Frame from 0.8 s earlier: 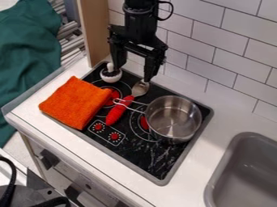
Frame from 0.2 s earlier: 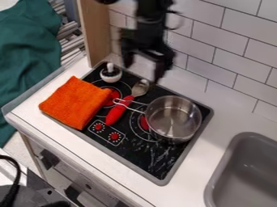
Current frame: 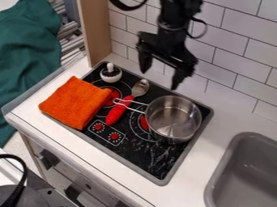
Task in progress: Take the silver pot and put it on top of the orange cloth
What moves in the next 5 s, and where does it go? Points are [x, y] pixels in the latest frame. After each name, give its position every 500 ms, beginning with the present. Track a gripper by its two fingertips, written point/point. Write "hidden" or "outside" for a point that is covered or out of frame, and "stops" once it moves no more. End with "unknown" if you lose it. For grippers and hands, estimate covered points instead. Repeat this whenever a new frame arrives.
silver pot: [171, 119] [171, 119] [171, 119] [171, 118] [168, 117] [167, 111] [177, 93] [125, 88] [89, 87] [72, 88] [71, 91]
black robot gripper: [143, 73]/[173, 90] [163, 97]/[196, 110] [177, 116]/[210, 127] [177, 123]/[206, 135] [181, 126]/[199, 134] [186, 125]/[195, 129] [196, 106]/[203, 111] [148, 95]/[155, 101] [110, 93]/[117, 98] [90, 95]/[97, 100] [86, 88]/[100, 94]

